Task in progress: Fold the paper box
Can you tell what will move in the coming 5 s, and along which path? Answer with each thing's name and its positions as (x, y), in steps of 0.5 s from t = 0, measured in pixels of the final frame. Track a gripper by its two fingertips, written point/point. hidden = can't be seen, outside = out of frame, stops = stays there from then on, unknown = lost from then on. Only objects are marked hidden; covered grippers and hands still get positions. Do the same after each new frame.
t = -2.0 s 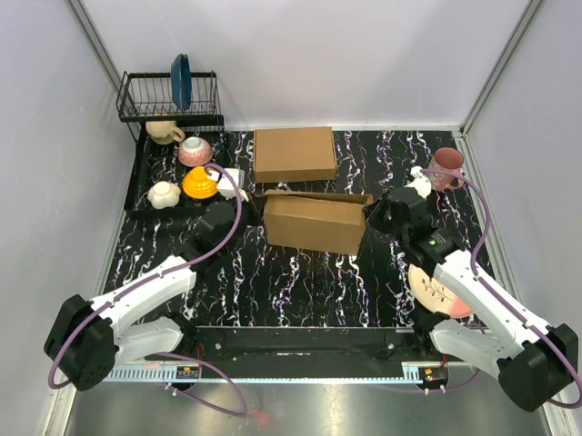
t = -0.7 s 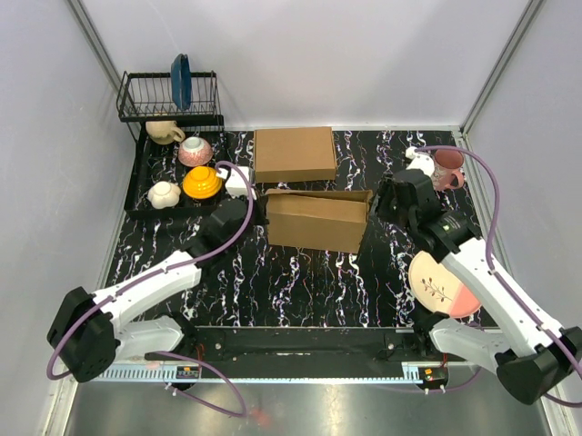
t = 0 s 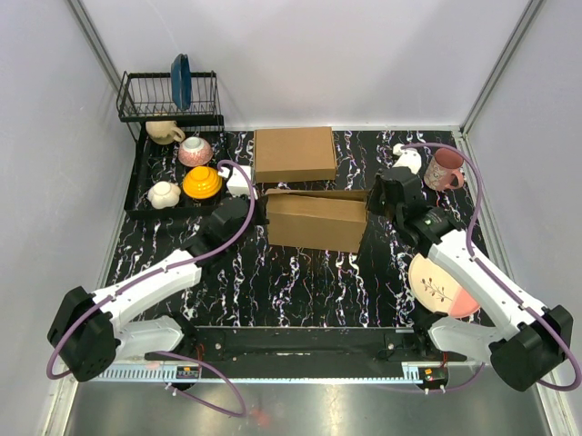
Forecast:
brown cardboard box: (317, 220) (317, 220) (318, 222) (319, 225) (319, 224) (320, 220) (315, 219) (306, 218) stops
robot's left gripper: (266, 197)/(266, 197) (266, 197)/(266, 197) (266, 199)/(266, 199) (267, 200)/(267, 200) (266, 202)/(266, 202) (262, 203)/(262, 203) (254, 203)/(254, 203) (252, 200)/(252, 200) stops
robot's right gripper: (369, 194)/(374, 195) (369, 195)/(369, 195) (368, 200)/(368, 200) (372, 208)/(372, 208) (371, 210)/(372, 211) (377, 201)/(389, 205) (372, 195)/(383, 198) (375, 229)/(383, 233) (362, 205)/(376, 208) (355, 188)/(365, 190) (353, 191)/(356, 191)

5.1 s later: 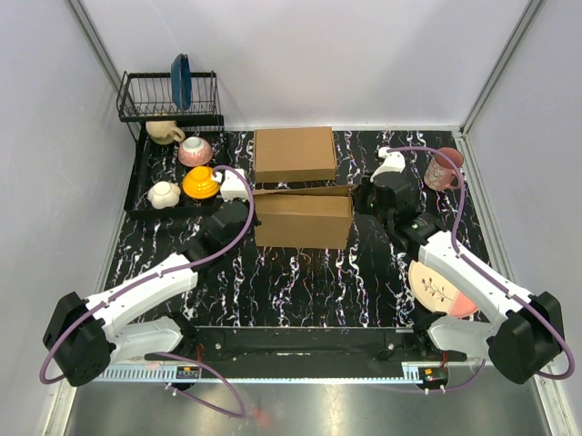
robot's left gripper: (250, 198)/(250, 198) (250, 198)/(250, 198) (251, 198)/(251, 198) (253, 197)/(253, 197) (253, 198)/(253, 198) (253, 198)/(253, 198) (252, 201)/(254, 201) (236, 199)/(250, 198) (260, 173)/(276, 172) (294, 189)/(304, 189) (294, 189)/(304, 188)
robot's right gripper: (353, 191)/(354, 191) (354, 193)/(354, 193) (355, 199)/(355, 199) (357, 201)/(357, 201) (362, 204)/(375, 207) (340, 171)/(349, 172) (322, 176)/(330, 176) (324, 179)/(331, 178) (326, 183)/(332, 183) (328, 192)/(338, 191) (362, 171)/(370, 172)

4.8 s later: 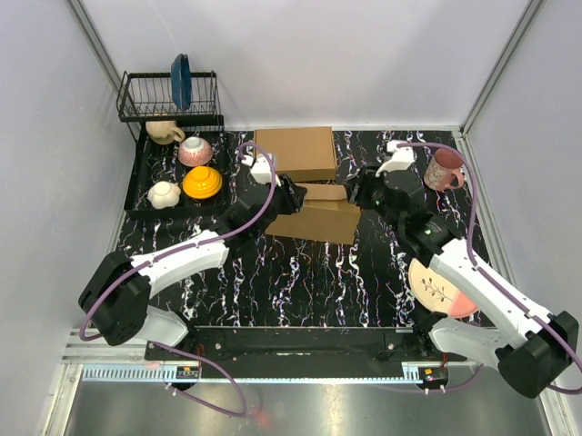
robot's right gripper: (346, 181)/(359, 181) (359, 174)/(366, 177) (359, 183)/(367, 186) (359, 191)/(361, 191) (360, 196)/(362, 196) (361, 205)/(363, 206) (373, 204)/(385, 210) (360, 193)/(360, 193) (359, 206)/(359, 206) (362, 183)/(362, 183) (364, 205)/(364, 205)

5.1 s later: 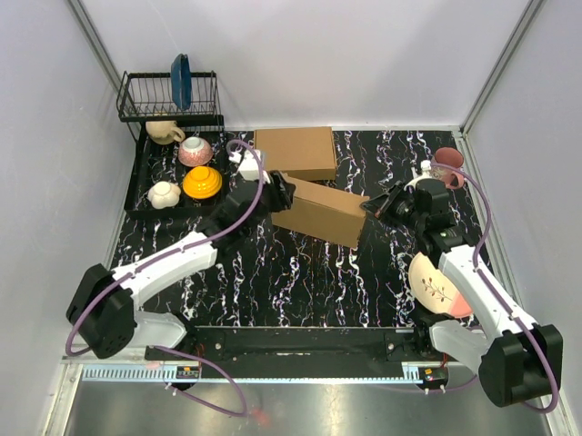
brown cardboard box: (319, 211) (317, 210) (317, 209) (317, 208) (318, 208) (317, 211) (319, 225) (322, 236) (321, 236) (318, 233) (316, 230)
robot's left gripper: (277, 185)/(292, 185) (238, 152)/(248, 148) (278, 163)/(278, 163) (290, 186)/(290, 186) (281, 190)/(281, 190) (264, 208)/(265, 208) (265, 169)/(268, 169) (271, 190)/(274, 189) (267, 238)/(279, 234) (269, 231)/(281, 226) (238, 200)/(256, 193)
robot's right gripper: (363, 204)/(363, 204) (362, 204)/(362, 204) (361, 202)/(361, 202) (360, 202)/(360, 202) (363, 207)/(363, 207) (357, 221)/(357, 221) (361, 249)/(361, 249) (370, 230)/(376, 232) (365, 235)/(377, 239) (356, 233)/(366, 237) (371, 217)/(383, 221)

